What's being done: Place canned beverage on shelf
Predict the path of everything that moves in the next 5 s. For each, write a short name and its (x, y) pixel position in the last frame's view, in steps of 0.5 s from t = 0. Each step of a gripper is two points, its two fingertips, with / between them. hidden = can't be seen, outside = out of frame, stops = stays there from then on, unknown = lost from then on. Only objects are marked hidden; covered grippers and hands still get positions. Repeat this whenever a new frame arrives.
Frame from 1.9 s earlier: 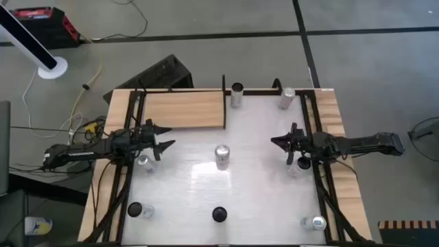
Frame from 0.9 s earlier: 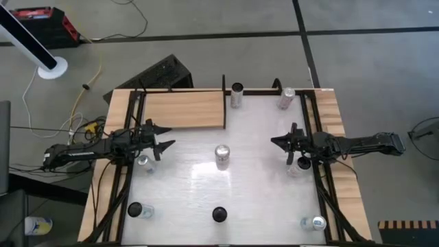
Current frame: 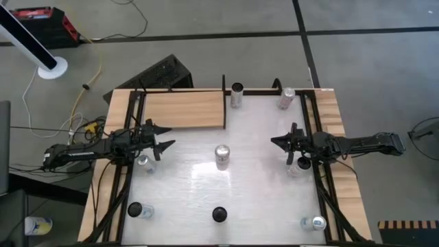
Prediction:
silver soda can: (222, 155) (222, 155) (222, 155) (222, 155) (222, 155) (222, 155) (222, 155) (222, 155) (222, 154) (222, 153) (215, 143)
robot's left gripper: (173, 130)/(176, 141) (173, 130)/(176, 141) (169, 124)/(174, 131) (155, 108)/(163, 112) (166, 105)/(172, 112) (212, 115)/(214, 128) (234, 132)/(231, 148) (232, 140)/(228, 158) (228, 143)/(226, 159) (227, 145)/(224, 159) (218, 138)/(216, 151)
robot's right gripper: (271, 140)/(271, 139) (271, 140)/(271, 139) (271, 137)/(272, 135) (277, 118)/(279, 115) (255, 126)/(258, 115) (254, 132)/(256, 121) stops

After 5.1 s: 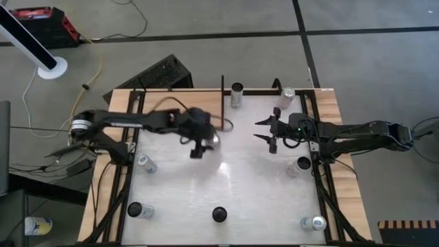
silver soda can: (213, 140) (206, 106) (209, 94) stops
robot's left gripper: (216, 130)/(214, 144) (207, 94)/(207, 106) (212, 81)/(212, 91) (213, 82)/(212, 93) (212, 84)/(212, 94) (212, 83)/(212, 94) (213, 84)/(213, 95) (213, 83)/(213, 96) (211, 79)/(212, 92) (196, 88)/(197, 101) (198, 100)/(196, 116)
robot's right gripper: (253, 134)/(255, 123) (253, 134)/(255, 124) (254, 133)/(255, 122) (254, 133)/(255, 122) (254, 133)/(255, 122) (254, 133)/(255, 122) (254, 133)/(255, 122) (254, 133)/(255, 122) (254, 133)/(256, 123) (254, 134)/(257, 124) (263, 161)/(264, 151)

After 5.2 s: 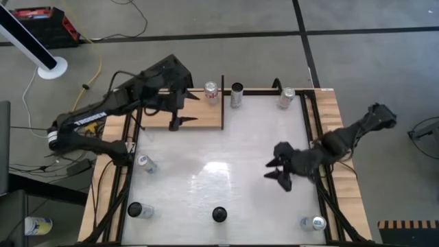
silver soda can: (286, 98) hidden hidden hidden (285, 99) (273, 110) (248, 133) (228, 152) (213, 164) (210, 164) (210, 165)
robot's left gripper: (200, 99)/(198, 117) (197, 105)/(196, 122) (195, 106)/(194, 123) (194, 106)/(193, 123) (194, 106)/(193, 123) (194, 107)/(193, 124) (196, 113)/(192, 129) (195, 116)/(191, 132) (193, 119)/(189, 135) (193, 121)/(187, 137) (194, 132)/(186, 146)
robot's right gripper: (264, 176)/(266, 166) (261, 145)/(268, 138) (280, 98)/(292, 95) (283, 88)/(299, 88) (280, 94)/(295, 95) (273, 101)/(284, 100) (240, 154)/(245, 142) (224, 176)/(225, 162) (211, 168)/(211, 154) (210, 171)/(210, 154) (224, 175)/(224, 162)

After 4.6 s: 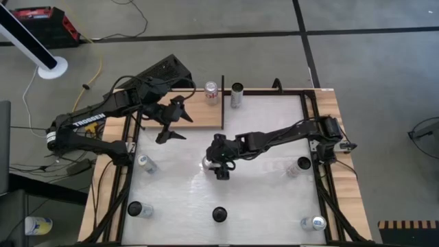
silver soda can: (209, 165) (210, 165) (209, 165) (207, 159) (205, 155) (205, 155) (204, 154) (206, 135) (205, 118) (206, 111) (208, 113)
robot's left gripper: (193, 122)/(187, 138) (195, 132)/(188, 146) (200, 132)/(194, 147) (203, 136)/(198, 150) (208, 144)/(201, 157) (210, 146)/(202, 159) (210, 147)/(203, 159) (209, 128)/(209, 141) (206, 109)/(209, 120) (209, 103)/(211, 114) (209, 104)/(212, 115)
robot's right gripper: (210, 169)/(210, 153) (224, 181)/(224, 169) (217, 174)/(217, 174) (220, 161)/(220, 161) (223, 166)/(223, 166) (223, 166)/(223, 165) (223, 166)/(223, 165) (225, 167)/(225, 167) (226, 169)/(226, 168) (225, 165)/(225, 164) (225, 164)/(225, 163)

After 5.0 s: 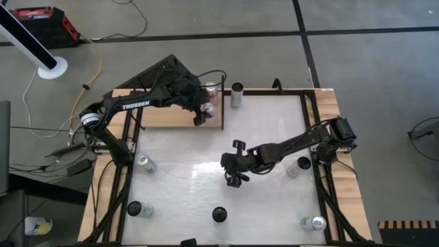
robot's left gripper: (209, 104)/(212, 115) (210, 105)/(211, 115) (209, 105)/(211, 116) (210, 104)/(212, 115) (211, 103)/(213, 114) (211, 105)/(213, 116) (210, 103)/(213, 116) (209, 102)/(212, 116) (206, 103)/(208, 117) (195, 102)/(199, 116) (190, 97)/(195, 114)
robot's right gripper: (225, 164)/(225, 163) (224, 164)/(224, 164) (226, 162)/(226, 162) (227, 160)/(227, 160) (227, 160)/(227, 160) (227, 160)/(227, 160) (227, 160)/(227, 160) (227, 160)/(228, 160) (228, 160)/(228, 160) (234, 157)/(234, 156) (248, 136)/(248, 135)

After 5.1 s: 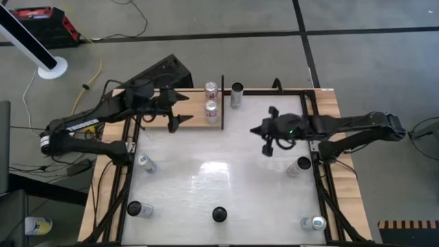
robot's left gripper: (189, 99)/(193, 116) (191, 110)/(194, 127) (191, 111)/(194, 127) (190, 109)/(194, 125) (190, 109)/(194, 125) (190, 109)/(194, 125) (191, 119)/(192, 135) (190, 124)/(190, 141) (168, 136)/(170, 151) (148, 147)/(152, 162) (144, 149)/(149, 164)
robot's right gripper: (250, 131)/(251, 130) (254, 116)/(255, 115) (247, 95)/(248, 94) (246, 92)/(250, 85) (243, 109)/(246, 98) (242, 144)/(240, 131) (239, 196)/(232, 183) (235, 206)/(230, 192) (235, 202)/(231, 188) (234, 197)/(230, 183) (232, 192)/(228, 178)

